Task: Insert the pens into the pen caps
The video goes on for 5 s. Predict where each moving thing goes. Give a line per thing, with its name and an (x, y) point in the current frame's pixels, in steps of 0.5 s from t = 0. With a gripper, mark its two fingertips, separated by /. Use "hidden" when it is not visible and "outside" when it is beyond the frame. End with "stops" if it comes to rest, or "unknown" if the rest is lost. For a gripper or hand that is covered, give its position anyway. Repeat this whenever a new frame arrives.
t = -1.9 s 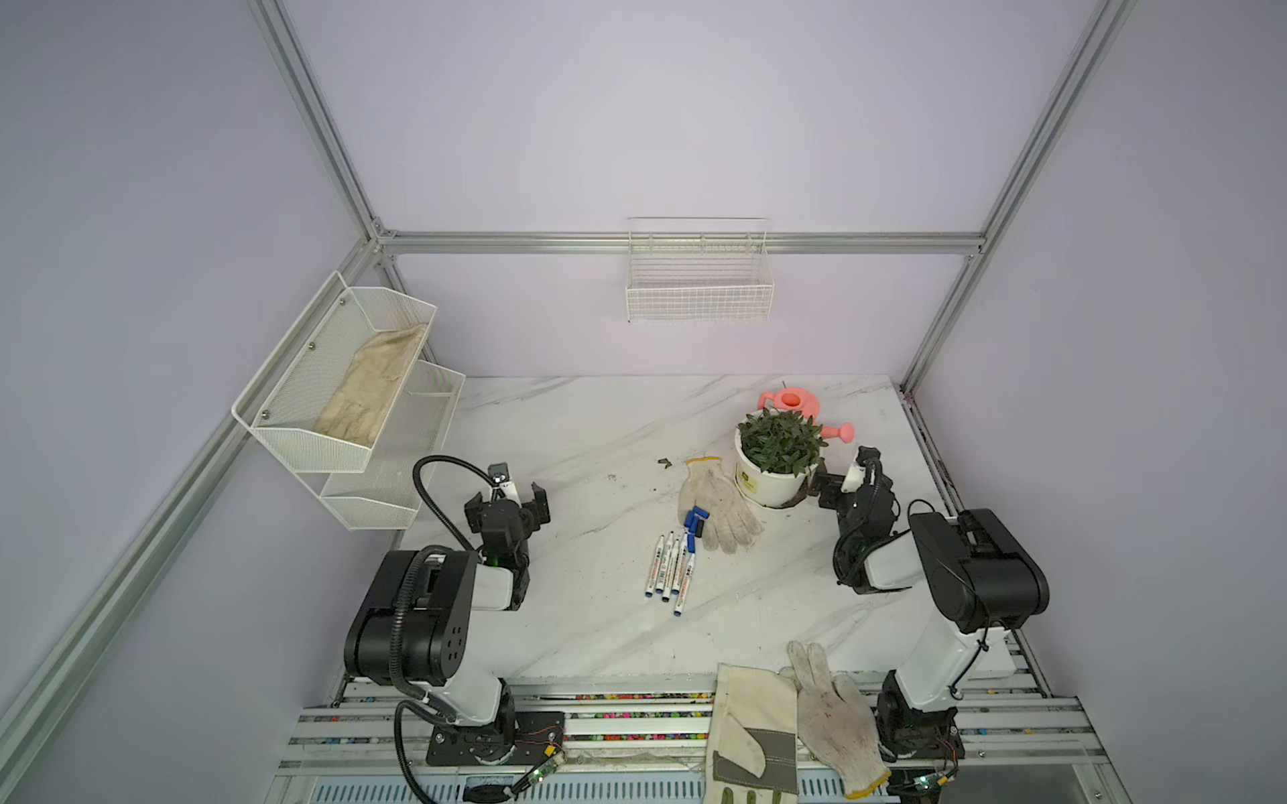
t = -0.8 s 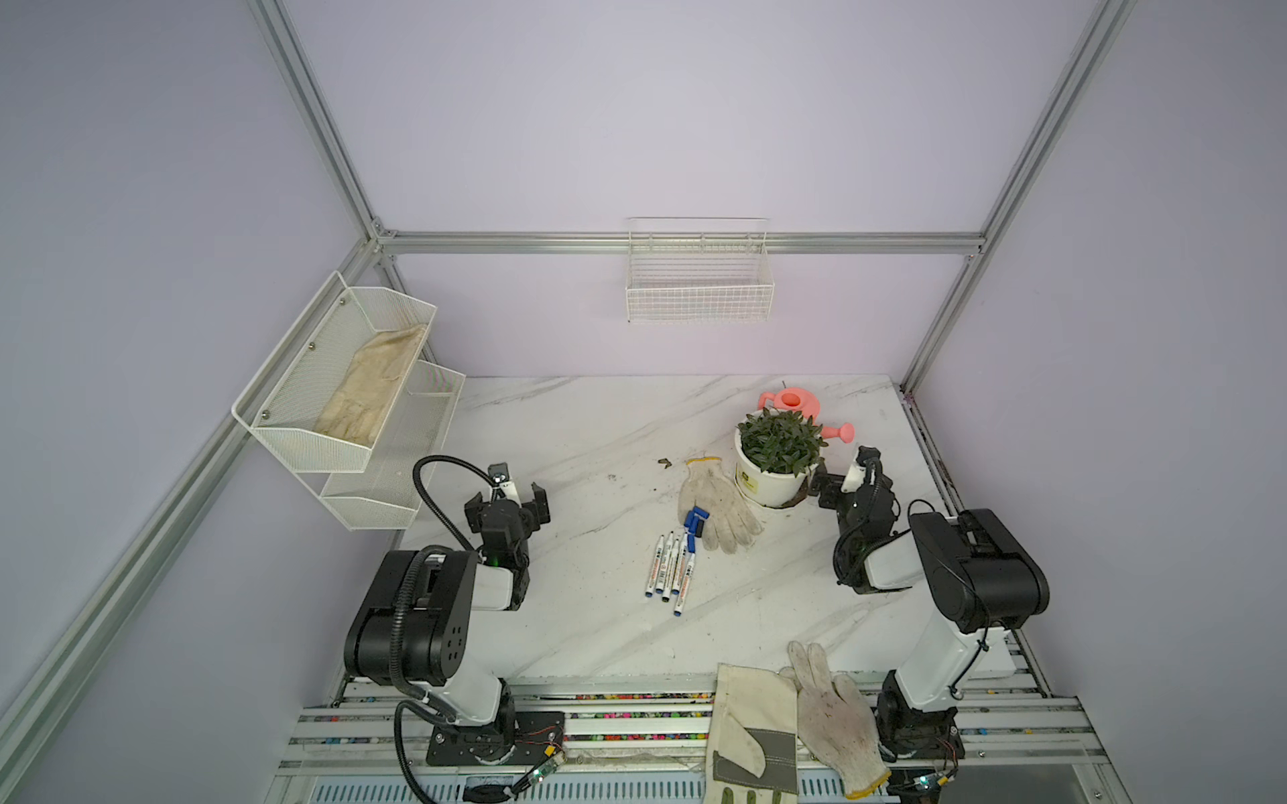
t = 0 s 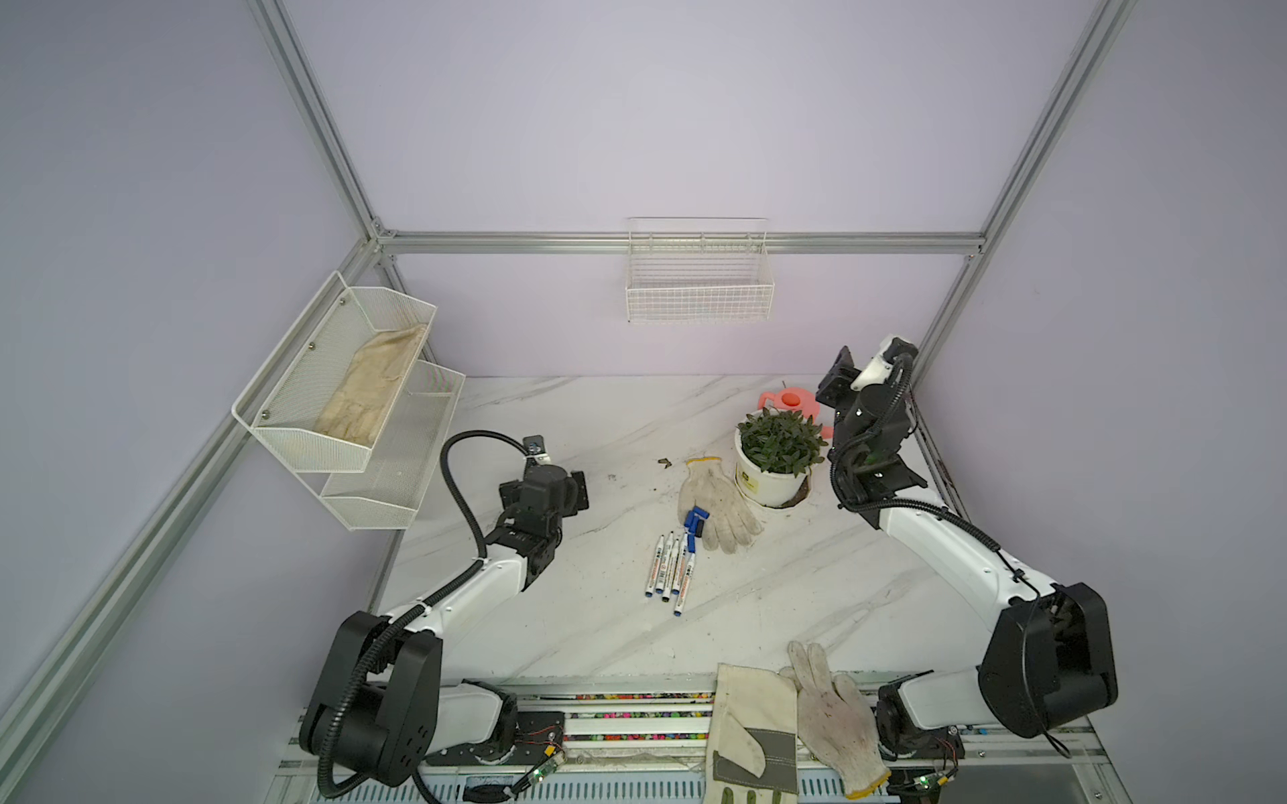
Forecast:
white marker pen: (654, 565) (654, 565) (654, 565) (652, 565) (648, 564) (642, 546) (646, 470) (652, 438) (662, 438) (681, 436) (692, 429)
robot's left gripper: (524, 482)/(574, 476) (617, 529)/(660, 539) (634, 552)/(664, 562) (636, 563)/(659, 570) (633, 564)/(649, 569) (637, 564)/(640, 565) (642, 486)/(645, 486) (655, 439)/(658, 439) (667, 444)/(670, 445) (664, 444)/(683, 448) (687, 452)/(704, 459)
robot's right gripper: (842, 348)/(869, 359) (676, 414)/(696, 404) (686, 412)/(704, 404) (688, 411)/(705, 404) (689, 411)/(707, 403) (691, 410)/(709, 403) (680, 419)/(698, 410) (657, 427)/(670, 418) (653, 424)/(661, 419) (671, 420)/(674, 418) (683, 411)/(685, 410)

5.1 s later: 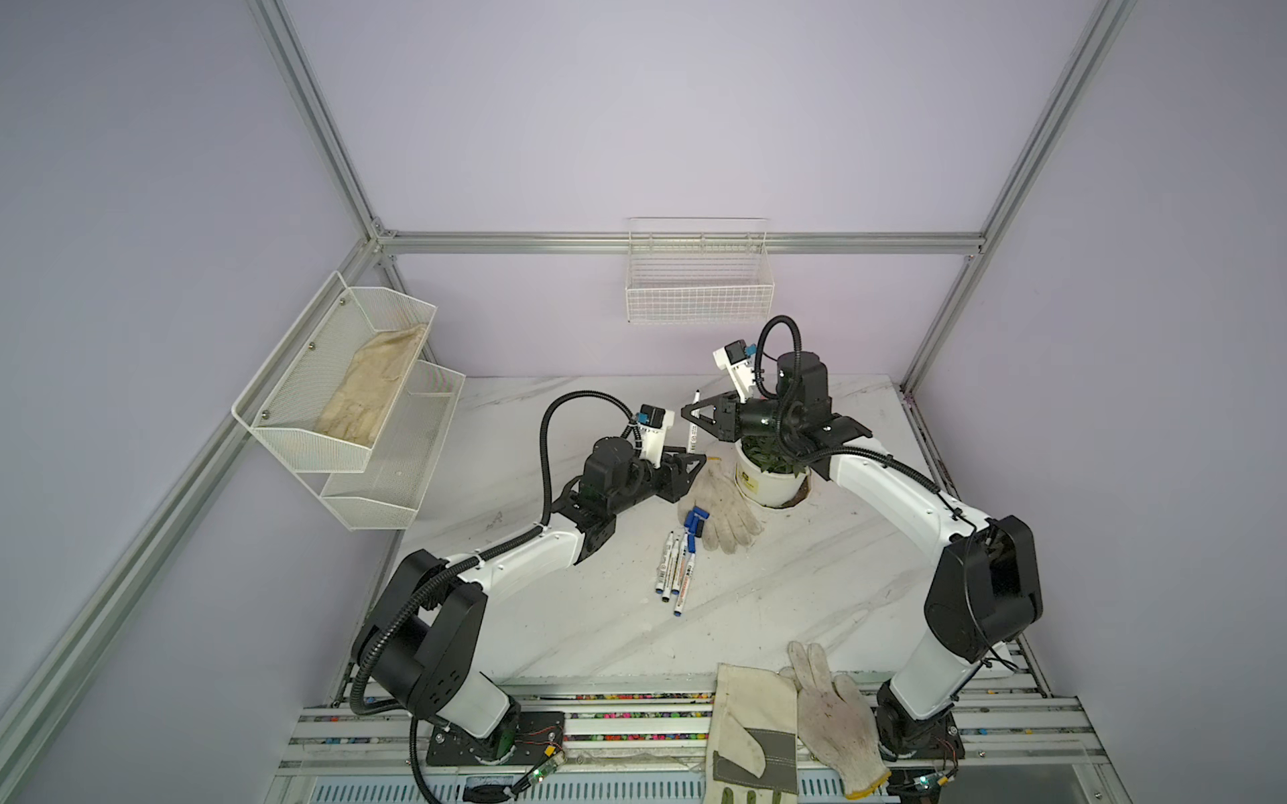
white marker pen: (694, 428) (693, 428) (681, 431) (612, 447) (614, 451) (615, 455) (609, 457) (608, 461) stops
robot's left gripper: (688, 452)/(705, 459) (693, 436)/(705, 441) (688, 430)/(692, 431) (618, 453)/(622, 452) (621, 458)/(625, 458) (623, 465)/(627, 464) (616, 466)/(620, 466) stops
robot's right gripper: (682, 411)/(685, 410) (682, 413)/(685, 411) (683, 419)/(693, 414) (674, 496)/(688, 488) (686, 513)/(698, 506) (681, 518)/(693, 510) stops

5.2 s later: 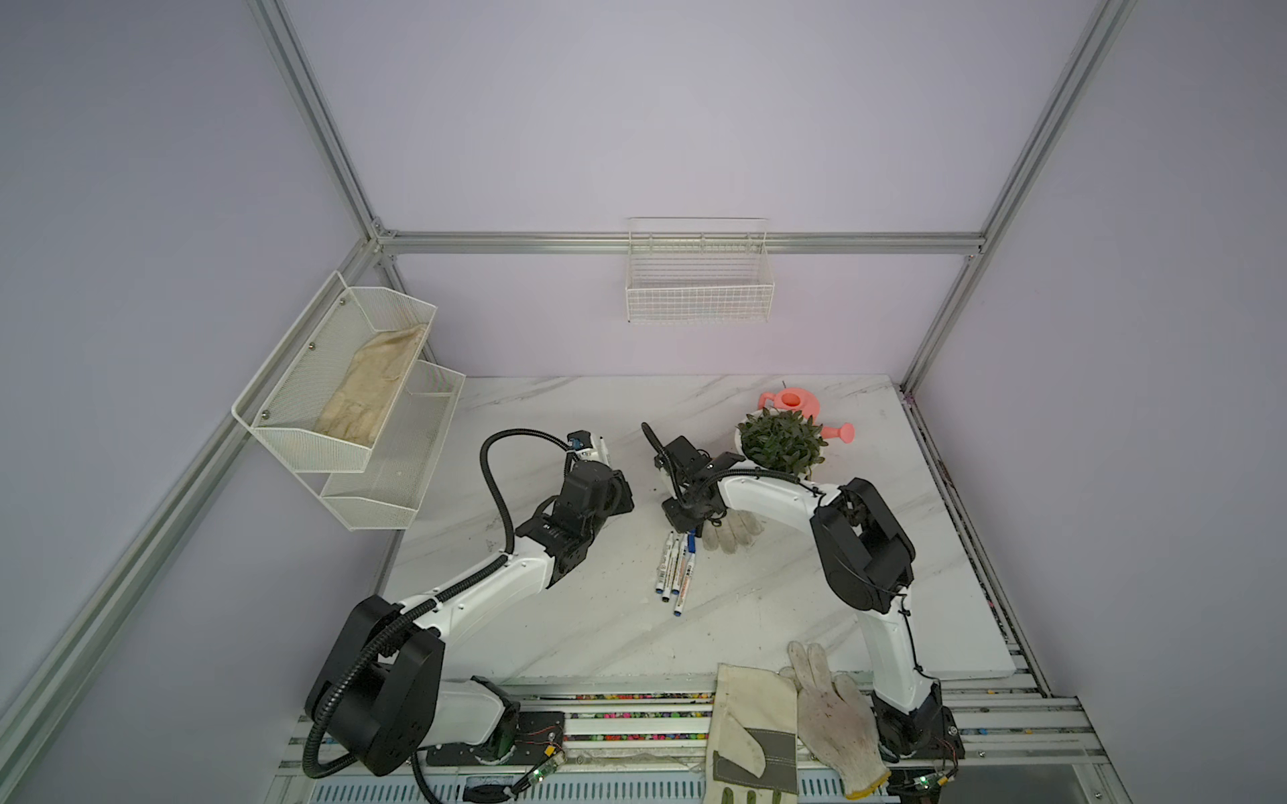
white marker pen: (607, 468) (611, 470) (611, 470) (613, 472) (613, 472) (612, 472) (614, 473) (624, 482) (641, 475) (660, 462) (672, 460)
robot's left gripper: (615, 477)/(619, 476) (618, 479)/(622, 479) (619, 480)/(623, 479) (619, 480)/(623, 480) (619, 480)/(623, 480) (619, 480)/(623, 479) (621, 481)/(625, 480) (626, 488)/(630, 487) (645, 495)/(649, 495) (672, 468)/(675, 469) (681, 469)/(685, 470)
robot's right gripper: (679, 518)/(685, 514) (672, 512)/(678, 509) (675, 510)/(680, 507) (673, 509)/(682, 504) (676, 516)/(685, 511) (675, 510)/(682, 507) (677, 514)/(682, 511) (665, 467)/(670, 464) (653, 435)/(658, 432) (667, 423)/(672, 420) (682, 399)/(686, 397)

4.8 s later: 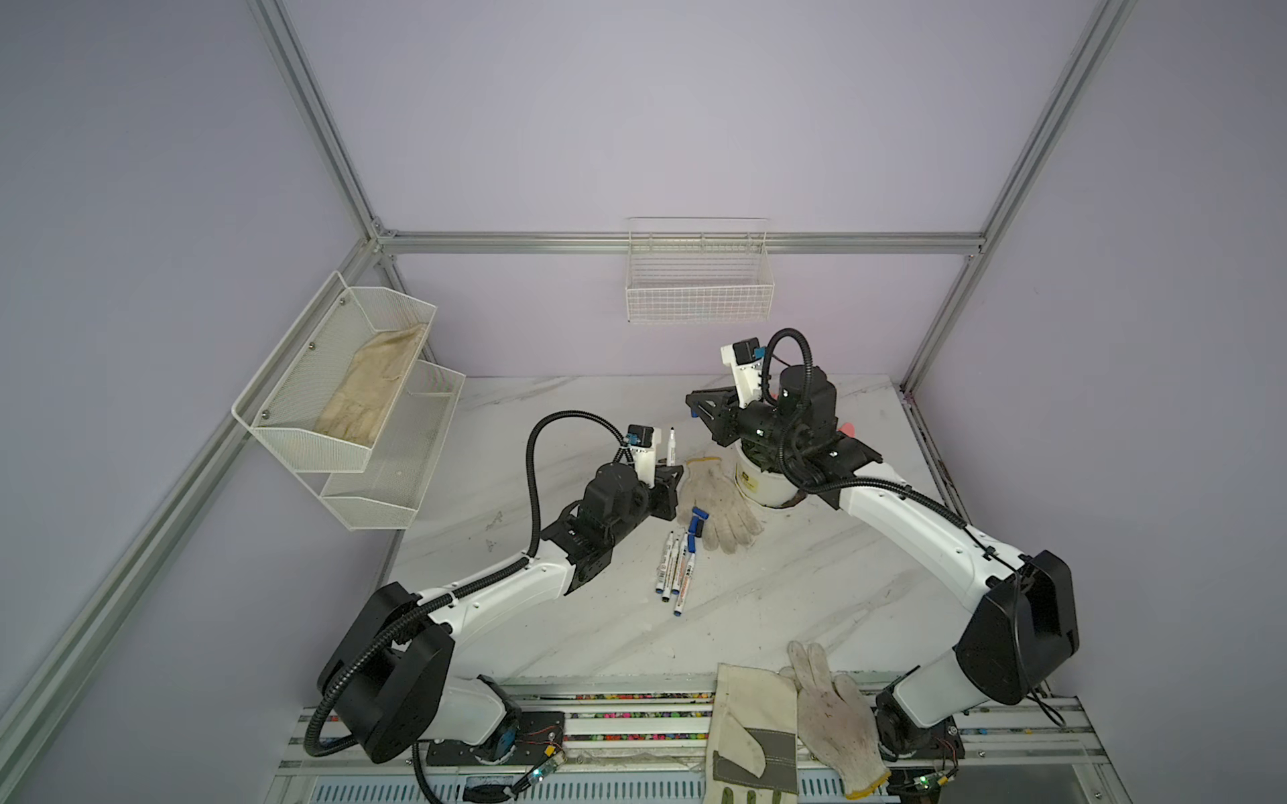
blue pen cap: (694, 408) (680, 414) (678, 418) (676, 421) (676, 422) (676, 423) (676, 428) (682, 426) (690, 430) (690, 424) (685, 419)
robot's left gripper: (678, 469)/(682, 470) (683, 468)/(687, 469) (683, 468)/(687, 469) (682, 470)/(686, 472) (680, 472)/(684, 473) (680, 471)/(684, 472) (681, 468)/(685, 469) (686, 464)/(689, 465) (692, 465)/(696, 467) (690, 458)/(694, 460) (685, 440)/(689, 442)
robot's right gripper: (687, 398)/(691, 396) (677, 402)/(681, 400) (674, 408)/(678, 406) (672, 410)/(675, 408) (670, 413)/(673, 411) (668, 416)/(671, 414) (667, 421)/(670, 419) (677, 419)/(679, 416) (684, 425)/(686, 423) (684, 420)/(686, 417) (691, 413)/(701, 404)

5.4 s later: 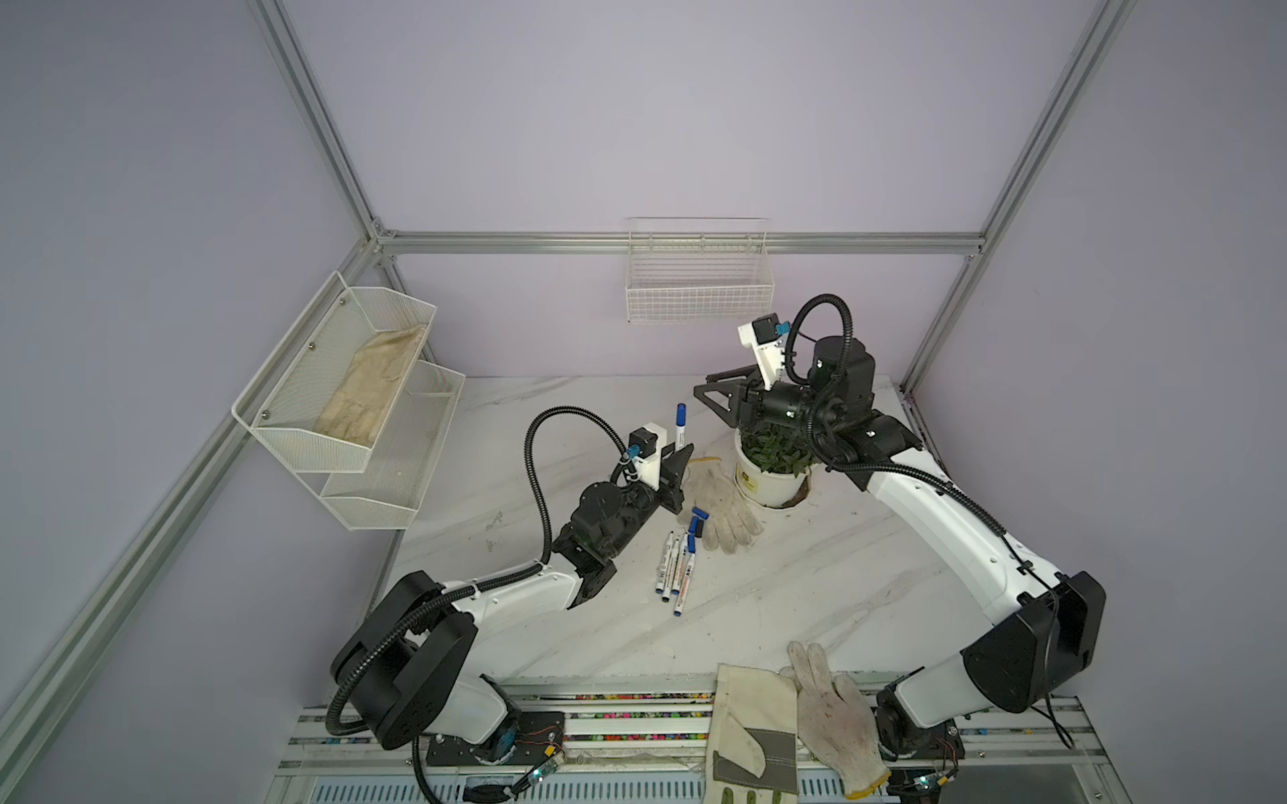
blue pen cap: (682, 414) (682, 416) (683, 421) (686, 428) (690, 435) (683, 443) (682, 436) (688, 424) (681, 425) (678, 424) (674, 408)
robot's left gripper: (687, 444)/(691, 446) (688, 445)/(692, 447) (688, 449)/(691, 451) (689, 461)/(692, 463) (687, 470)/(690, 471) (678, 476)/(681, 477) (682, 465)/(685, 466) (693, 449)/(696, 451) (680, 447)/(683, 448) (676, 442)/(678, 443) (678, 432)/(681, 433)
robot's right gripper: (694, 391)/(706, 381) (669, 407)/(677, 399) (673, 413)/(676, 410) (680, 423)/(681, 421) (682, 433)/(685, 431) (670, 442)/(674, 440) (668, 435)/(672, 432) (683, 424)/(686, 420) (678, 429)/(681, 425) (669, 427)/(672, 423) (676, 421)/(685, 414)

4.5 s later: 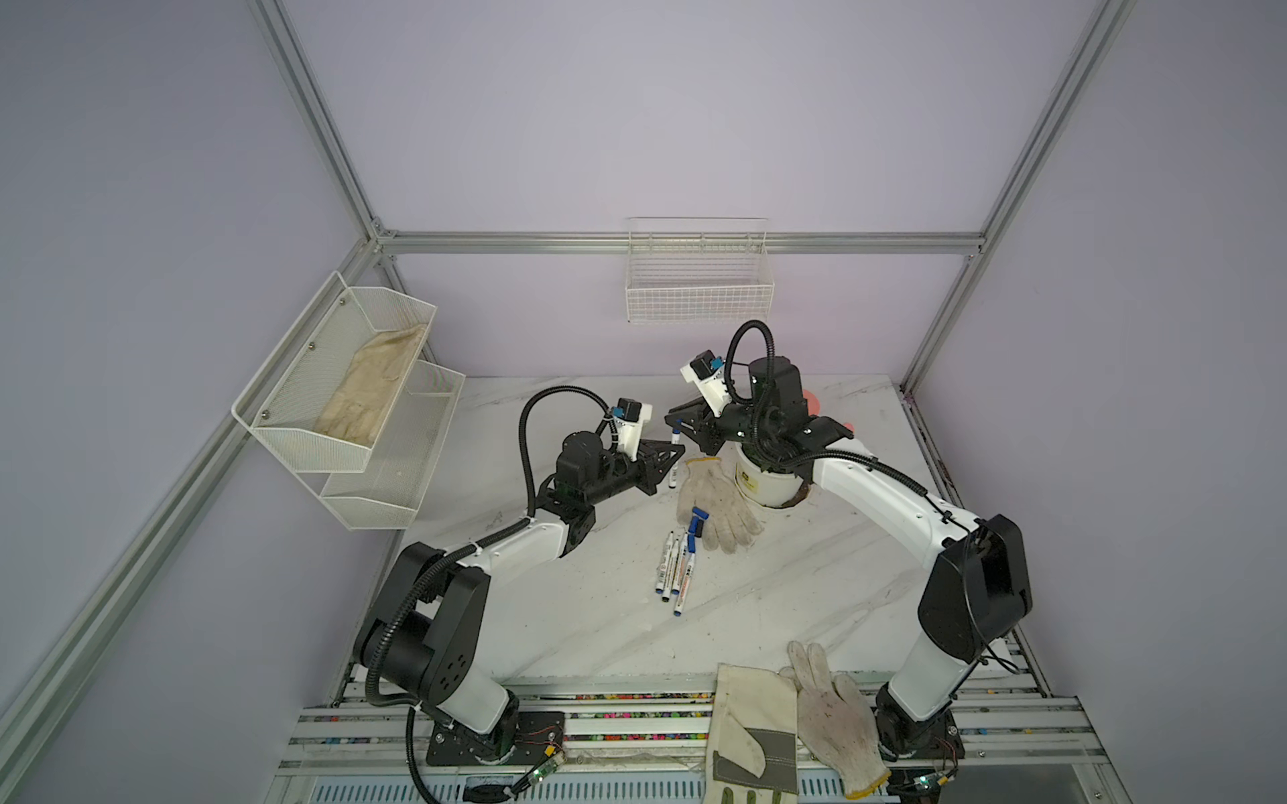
blue pen cap: (678, 424) (674, 408) (654, 423) (660, 437) (675, 449) stops
robot's left gripper: (676, 442)/(678, 443) (678, 432)/(681, 433) (653, 437)/(656, 436) (670, 465)/(673, 465) (673, 473)/(687, 471) (669, 469)/(686, 468) (672, 515)/(692, 523) (658, 541)/(677, 549) (655, 545)/(673, 554) (655, 556)/(670, 563) (651, 561)/(663, 567)
robot's right gripper: (669, 427)/(672, 423) (676, 421)/(685, 414) (707, 395)/(724, 390) (708, 414)/(725, 414) (709, 419)/(725, 419) stops

